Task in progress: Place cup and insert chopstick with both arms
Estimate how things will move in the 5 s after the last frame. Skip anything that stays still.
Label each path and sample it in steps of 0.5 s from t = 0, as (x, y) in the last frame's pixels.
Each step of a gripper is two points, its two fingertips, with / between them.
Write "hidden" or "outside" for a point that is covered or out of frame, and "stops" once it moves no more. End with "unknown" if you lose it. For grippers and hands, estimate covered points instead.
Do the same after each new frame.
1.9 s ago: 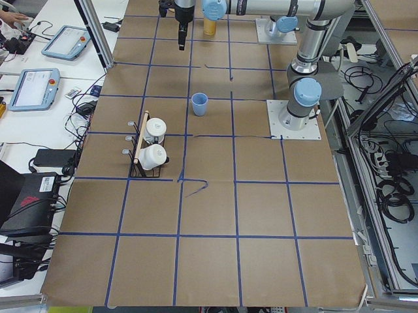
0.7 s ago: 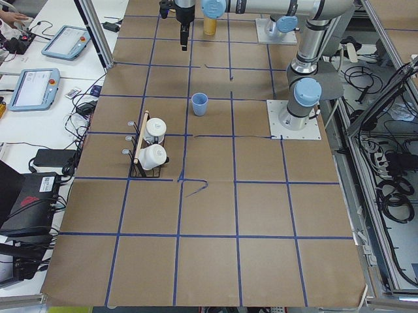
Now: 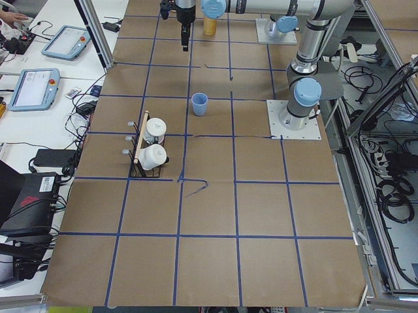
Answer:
light blue cup: (199, 104) (199, 104) (199, 104) (199, 104) (199, 104) (199, 104) (199, 104) (199, 104) (199, 101) (198, 98) (196, 82)
robot's left gripper: (186, 52)/(187, 39) (186, 52)/(188, 40) (187, 52)/(188, 39) (187, 52)/(188, 39) (189, 56)/(190, 43) (193, 90)/(195, 76) (195, 108)/(197, 94) (197, 112)/(199, 99) (200, 114)/(202, 105) (200, 107)/(200, 106) (195, 88)/(195, 87)

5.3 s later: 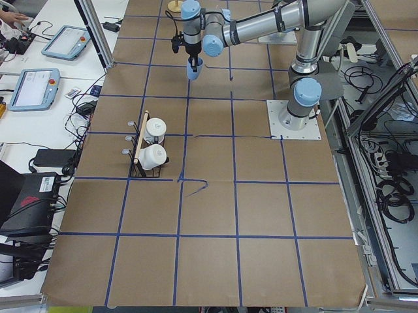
light blue cup: (194, 68) (196, 64) (197, 60) stops
robot's left gripper: (195, 73)/(195, 72) (200, 59)/(200, 58) (200, 60)/(200, 60) (200, 62)/(200, 61) (201, 63)/(201, 62) (199, 62)/(199, 54) (188, 60)/(189, 48) (185, 57)/(187, 44) (186, 56)/(188, 44) stops
robot's right gripper: outside outside outside outside outside (207, 2)/outside (216, 10)/(216, 0) (218, 12)/(218, 4) (218, 11)/(218, 8) (217, 7)/(217, 7) outside

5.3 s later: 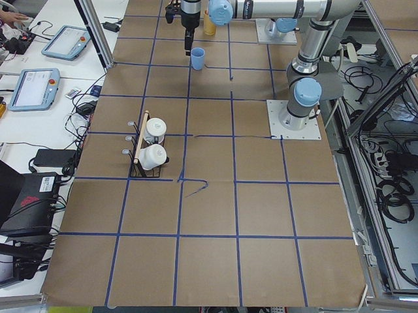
pink chopstick: hidden hidden hidden hidden hidden (196, 33) (198, 37) (200, 41) (201, 44) (203, 47) (204, 50)
robot's right gripper: outside outside outside outside (198, 0)/outside (201, 13)/(201, 13) (204, 21)/(204, 21) (202, 28)/(202, 27) (201, 31)/(201, 28) (198, 16)/(198, 6) outside

